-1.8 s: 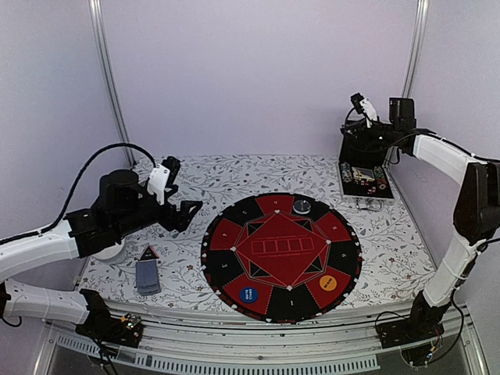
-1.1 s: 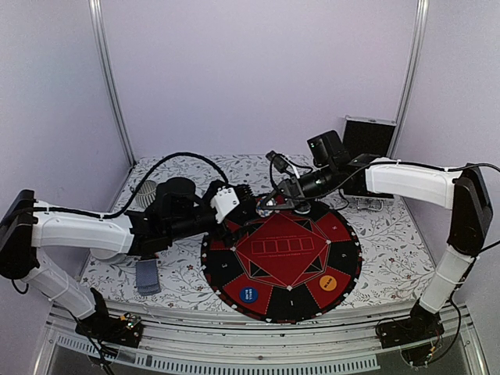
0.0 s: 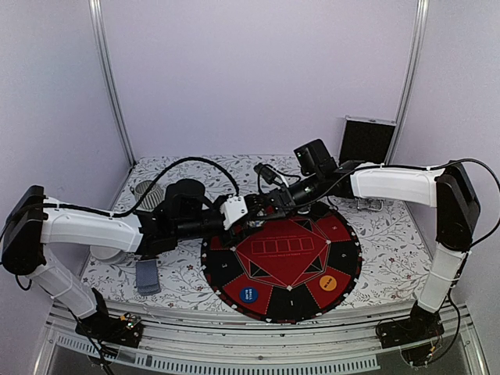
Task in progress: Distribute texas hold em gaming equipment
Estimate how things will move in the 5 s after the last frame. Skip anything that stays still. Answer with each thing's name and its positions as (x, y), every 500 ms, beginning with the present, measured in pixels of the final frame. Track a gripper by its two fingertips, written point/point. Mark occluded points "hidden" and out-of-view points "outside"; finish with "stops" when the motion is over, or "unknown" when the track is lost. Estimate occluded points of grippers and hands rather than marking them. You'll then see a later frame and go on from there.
blue and white poker chip stack: (255, 220) (255, 220) (255, 220) (252, 223) (252, 222) (251, 222) (248, 227) (233, 251) (230, 257) (227, 261) (226, 264)
robot's left gripper: (256, 206)/(263, 228) (257, 209)/(262, 225) (255, 213)/(260, 228) (252, 217)/(257, 232) (251, 217)/(256, 231) (250, 218)/(255, 232) (246, 221)/(252, 234) (230, 250)/(237, 259) (225, 258)/(233, 267) (224, 260)/(231, 269) (218, 257)/(232, 273)
robot's right gripper: (252, 219)/(253, 220) (251, 218)/(252, 219) (249, 219)/(253, 221) (256, 210)/(260, 211) (261, 214)/(262, 214) (258, 221)/(258, 221) (265, 220)/(267, 220) (289, 201)/(295, 200) (294, 203)/(301, 201) stops

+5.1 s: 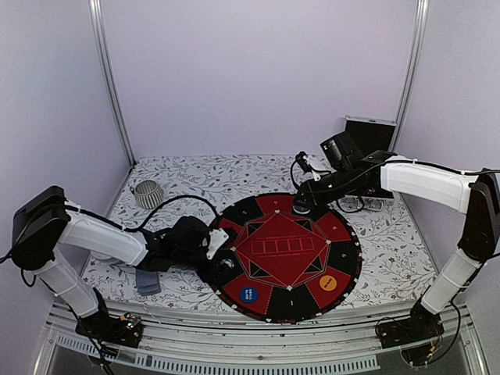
robot's left gripper: (218, 255)/(232, 272) (218, 223)/(238, 240) (185, 188)/(210, 199) (178, 187)/(203, 197) (179, 190)/(202, 201) (179, 192)/(202, 204) stops
robot's right gripper: (293, 203)/(302, 201) (306, 180)/(324, 175) (348, 149)/(372, 143) (352, 154)/(362, 154) (345, 175)/(354, 167) (347, 181)/(350, 167) (348, 178)/(351, 165) (346, 181)/(348, 168) stops

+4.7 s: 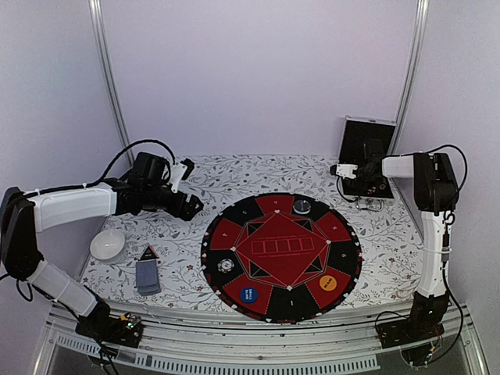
black and white poker chip stack: hidden hidden hidden hidden (350, 159) (341, 179) (323, 228) (306, 284) (306, 293) stops
robot's left gripper: (179, 195)/(202, 207) (179, 195)/(202, 207) (179, 196)/(202, 208) (179, 196)/(202, 208) (178, 190)/(201, 202) (186, 179)/(205, 198) (214, 191)/(229, 218) (217, 213)/(231, 240) (211, 214)/(227, 240) stops
robot's right gripper: (347, 183)/(349, 171) (346, 184)/(347, 171) (346, 181)/(347, 172) (346, 180)/(347, 173) (351, 165)/(352, 158) (334, 126)/(340, 123) (317, 200)/(321, 201) (300, 282)/(305, 282) (302, 290)/(307, 291) stops

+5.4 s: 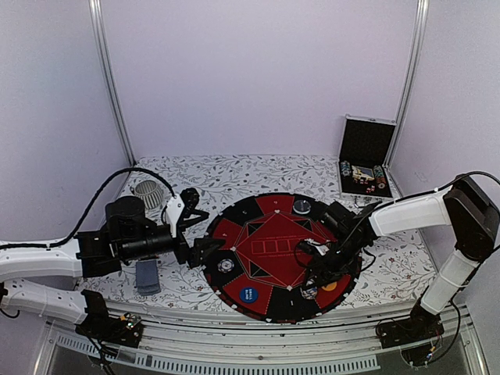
robot's left gripper: (209, 216)/(225, 241) (207, 216)/(224, 242) (206, 216)/(222, 242) (190, 197)/(215, 222) (187, 176)/(214, 196) (185, 182)/(211, 204) (186, 183)/(212, 206) (187, 184)/(213, 207) (188, 184)/(213, 208) stops
robot's right gripper: (304, 288)/(313, 287) (302, 287)/(316, 285) (298, 267)/(320, 259) (323, 170)/(352, 156) (300, 228)/(330, 220) (294, 283)/(321, 273) (298, 292)/(316, 285) (303, 296)/(318, 289) (300, 302)/(327, 289) (300, 291)/(304, 258) (315, 300)/(301, 268)

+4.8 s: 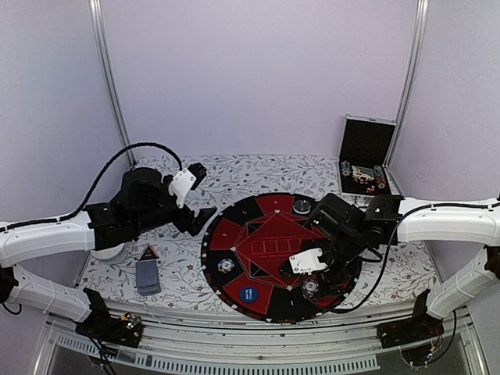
robot's left gripper: (191, 186)/(215, 210) (193, 187)/(216, 211) (193, 187)/(217, 212) (194, 187)/(217, 212) (194, 188)/(217, 212) (194, 188)/(217, 212) (194, 188)/(217, 212) (193, 188)/(217, 213) (193, 189)/(216, 214) (187, 186)/(211, 209) (179, 179)/(205, 201)
robot's right gripper: (313, 298)/(300, 264) (315, 303)/(301, 274) (315, 303)/(304, 279) (310, 299)/(305, 287) (311, 301)/(304, 284) (303, 299)/(293, 268) (299, 143)/(326, 124) (349, 157)/(376, 159) (361, 172)/(387, 175) (367, 173)/(392, 179) (368, 164)/(392, 171)

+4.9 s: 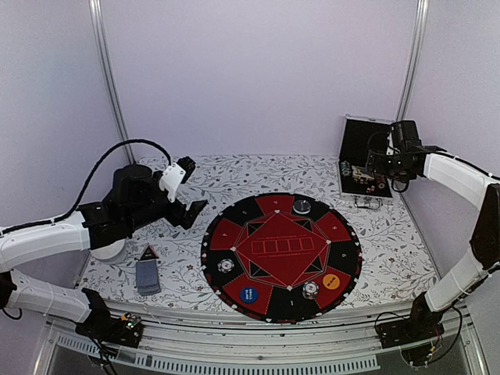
robot's left gripper: (180, 180)/(206, 202) (185, 187)/(207, 211) (213, 225)/(236, 241) (217, 246)/(243, 256) (218, 257)/(238, 263) (214, 261)/(232, 266) (218, 263)/(230, 267) (217, 263)/(230, 267) (214, 254)/(235, 262) (174, 176)/(203, 180) (132, 165)/(161, 166)
robot's right gripper: (368, 165)/(393, 172) (364, 167)/(388, 174) (358, 172)/(383, 178) (359, 180)/(385, 182) (361, 177)/(387, 179) (361, 177)/(387, 179) (362, 177)/(387, 179) (362, 177)/(388, 178) (362, 176)/(387, 177) (363, 168)/(387, 172) (360, 185)/(381, 194)

